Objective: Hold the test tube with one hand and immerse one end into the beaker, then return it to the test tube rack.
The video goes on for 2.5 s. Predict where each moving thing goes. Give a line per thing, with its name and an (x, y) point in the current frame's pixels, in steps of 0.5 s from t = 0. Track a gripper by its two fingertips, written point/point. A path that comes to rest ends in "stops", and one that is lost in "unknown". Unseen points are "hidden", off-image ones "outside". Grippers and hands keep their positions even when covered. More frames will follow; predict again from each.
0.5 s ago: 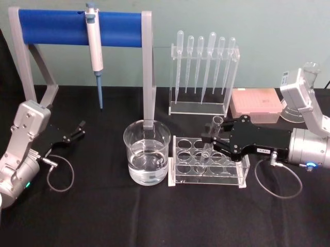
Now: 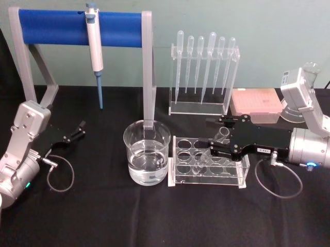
robot's right gripper: (201, 144)/(208, 126) (213, 114)/(231, 85) (251, 86)/(280, 67) (263, 101)/(294, 87) (262, 107)/(293, 93) (262, 106)/(293, 92)

